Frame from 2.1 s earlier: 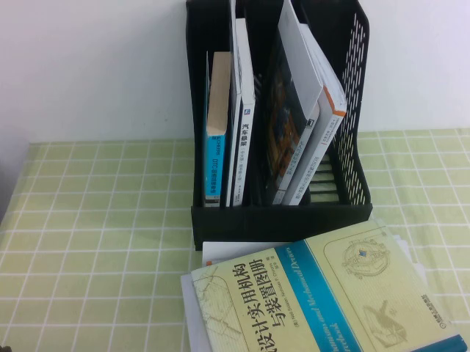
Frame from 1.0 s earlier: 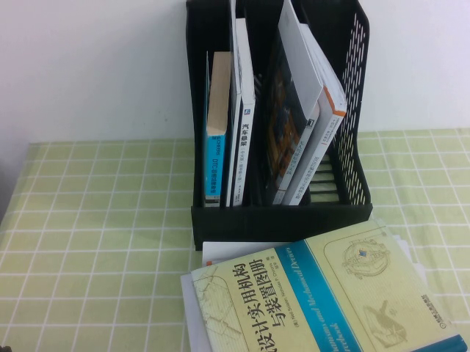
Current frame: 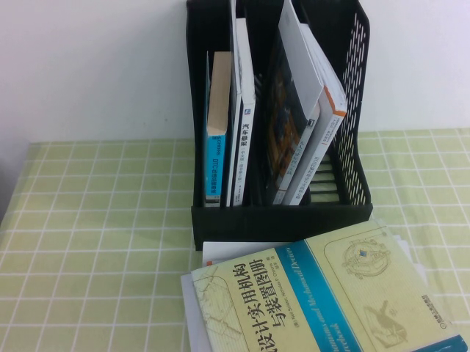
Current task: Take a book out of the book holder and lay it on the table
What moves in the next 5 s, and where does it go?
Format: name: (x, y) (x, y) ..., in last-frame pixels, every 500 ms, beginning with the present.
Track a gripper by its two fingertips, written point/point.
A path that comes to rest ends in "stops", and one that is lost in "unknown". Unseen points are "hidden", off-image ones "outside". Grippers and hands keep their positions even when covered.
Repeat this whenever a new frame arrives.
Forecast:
white book with orange trim: (311, 114) (311, 114) (311, 114) (311, 114) (311, 114) (311, 114) (311, 114) (311, 114) (315, 106) (319, 98) (345, 117)
book with dark illustrated cover: (289, 109) (289, 109) (289, 109) (289, 109) (289, 109) (290, 109) (290, 110) (290, 110) (284, 110) (277, 110) (266, 110)
robot's left gripper: outside outside outside (27, 115)/(27, 115) (145, 62)/(145, 62) (234, 39)/(234, 39) (328, 37)/(328, 37) (301, 48)/(301, 48) (300, 48)/(300, 48) (291, 44)/(291, 44) outside
robot's right gripper: outside outside outside outside (431, 154)/(434, 154) (345, 140)/(361, 135) (309, 146)/(325, 142) (305, 145)/(321, 141) (302, 136)/(313, 133) (311, 110)/(320, 106) outside

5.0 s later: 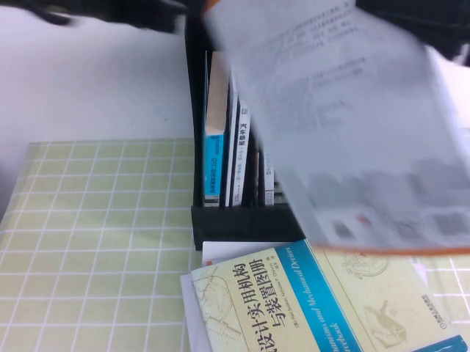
white book with orange trim: (345, 117) (378, 213) (345, 295) (319, 280) (345, 292) (308, 170) (352, 226) (348, 308) (345, 313) stops
book with dark illustrated cover: (266, 110) (283, 104) (301, 106) stops
robot's left gripper: outside (73, 18)/(73, 18) (54, 201)/(54, 202) (47, 212)/(47, 212) (39, 220)/(39, 220) (38, 212)/(38, 212) (37, 218)/(37, 218) (37, 222)/(37, 222) (39, 228)/(40, 228) (7, 300)/(7, 300) (20, 311)/(20, 311)
robot's right gripper: outside (351, 130)/(354, 115) (273, 217)/(272, 203) (212, 268)/(211, 255) (238, 259)/(239, 248) (236, 131)/(238, 116) (259, 267)/(259, 256) outside/(244, 347) outside (298, 149)/(298, 149) (420, 254)/(420, 254)

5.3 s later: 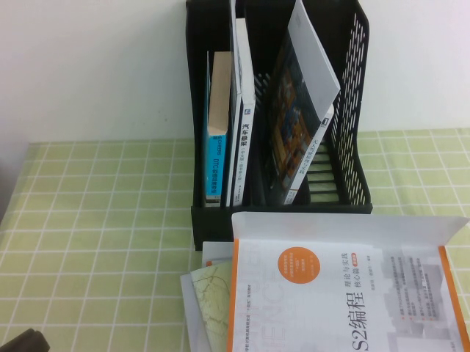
robot's left gripper: (20, 311)/(20, 311) (24, 313)/(24, 313) outside (1, 333)/(1, 333) stops
robot's right gripper: (436, 290)/(436, 290) (434, 293)/(435, 293) (434, 293)/(434, 293) (432, 294)/(432, 294) outside outside outside outside outside outside outside

